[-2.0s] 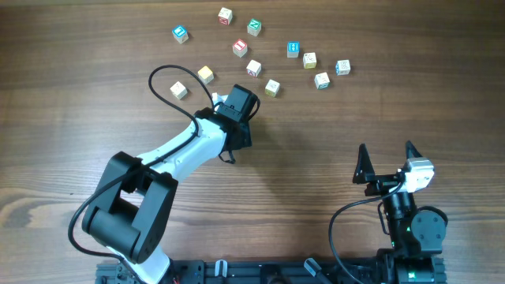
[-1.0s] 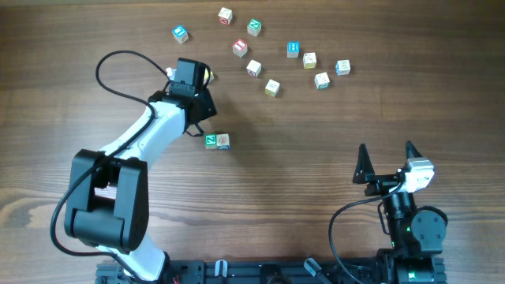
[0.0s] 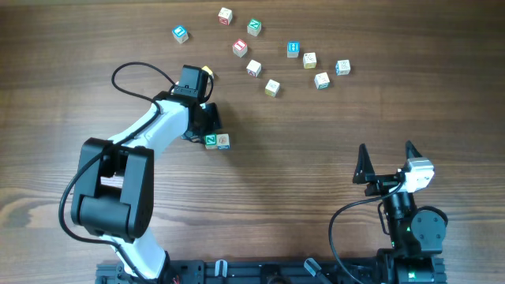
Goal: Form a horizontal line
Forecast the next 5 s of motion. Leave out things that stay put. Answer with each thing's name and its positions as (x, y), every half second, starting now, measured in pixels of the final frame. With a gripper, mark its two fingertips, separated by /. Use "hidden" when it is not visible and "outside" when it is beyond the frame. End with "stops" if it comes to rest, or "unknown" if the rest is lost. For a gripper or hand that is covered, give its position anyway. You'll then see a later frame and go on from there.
robot's left gripper: (210, 127)/(210, 127) (209, 130)/(210, 130) (209, 131)/(209, 131) (210, 126)/(210, 126) (210, 129)/(210, 129) (199, 119)/(199, 119) (200, 135)/(200, 135) (205, 135)/(205, 135) (205, 107)/(205, 107) (218, 124)/(218, 124) (216, 127)/(216, 127)

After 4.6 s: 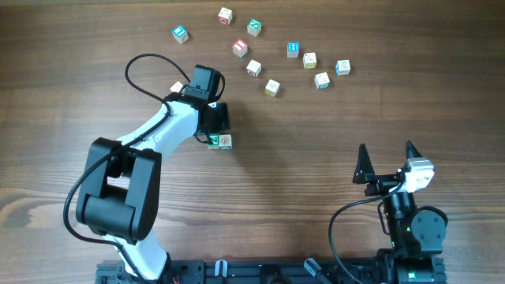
robot's left gripper: (217, 124)/(217, 124) (216, 127)/(216, 127) (217, 128)/(217, 128) (210, 117)/(210, 117) (202, 136)/(202, 136) (205, 136)/(205, 136) (149, 140)/(165, 132) (137, 144)/(168, 127) stops
robot's right gripper: (363, 145)/(405, 142) (363, 145)/(405, 142) (363, 145)/(405, 142) (363, 145)/(405, 142) (363, 145)/(405, 142) (363, 145)/(405, 142) (363, 145)/(405, 142) (363, 145)/(405, 142) (363, 145)/(405, 142) (366, 142)/(410, 134) (396, 66)/(452, 56)

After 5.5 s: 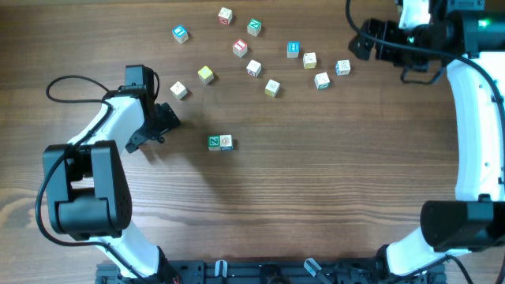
white block with yellow side: (309, 60) (309, 60) (309, 60) (309, 60) hidden (295, 100) (281, 111) (259, 128) (249, 135) stops
robot's right gripper: (350, 45)/(389, 53) (360, 24)/(379, 28) (300, 33)/(331, 31) (295, 53)/(321, 48) (303, 59)/(311, 57) (305, 47)/(314, 47) (258, 129)/(267, 127) (244, 132)/(255, 131) (250, 110)/(262, 110) (253, 118)/(255, 118) (252, 118)/(255, 118)

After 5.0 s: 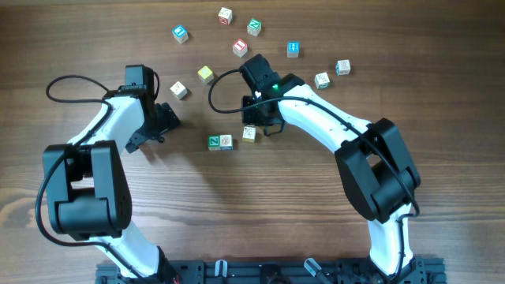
robot's right gripper: (252, 118)/(255, 118) (257, 126)/(257, 126) (250, 126)/(250, 126) (255, 114)/(262, 114) (250, 97)/(283, 99) (248, 93)/(281, 96) (248, 93)/(281, 96) (254, 102)/(284, 100) (276, 130)/(276, 130) (270, 135)/(270, 135) (261, 136)/(262, 136)

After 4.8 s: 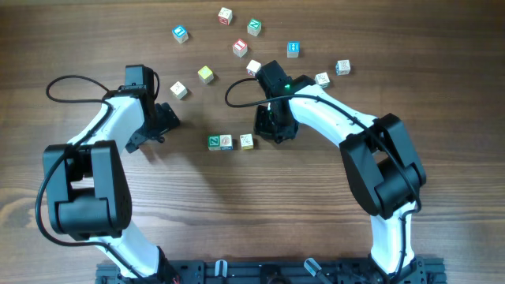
white block with yellow side: (246, 141) (246, 142) (244, 142) (241, 142) (240, 142) stops
robot's right gripper: (264, 136)/(265, 136) (260, 138)/(261, 138) (250, 143)/(250, 143) (248, 138)/(249, 138) (254, 145)/(255, 145) (249, 146)/(250, 146) (245, 143)/(246, 143) (260, 135)/(264, 136) (249, 4)/outside (244, 66)/(276, 61) (256, 92)/(289, 88)

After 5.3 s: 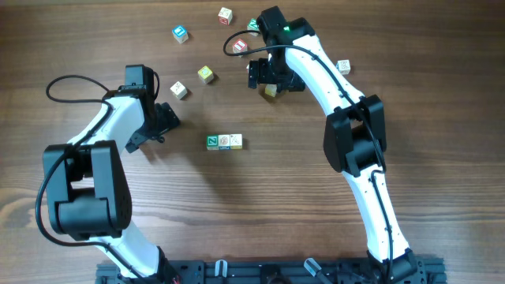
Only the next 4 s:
white block with yellow-green side: (271, 89) (272, 90) (275, 85) (287, 92) (287, 122) (278, 135) (272, 133) stops
robot's right gripper: (255, 87)/(288, 89) (268, 90)/(278, 92) (269, 91)/(278, 91) (287, 75)/(298, 74) (283, 137)/(292, 138) (268, 141)/(278, 141) (264, 134)/(274, 135) stops

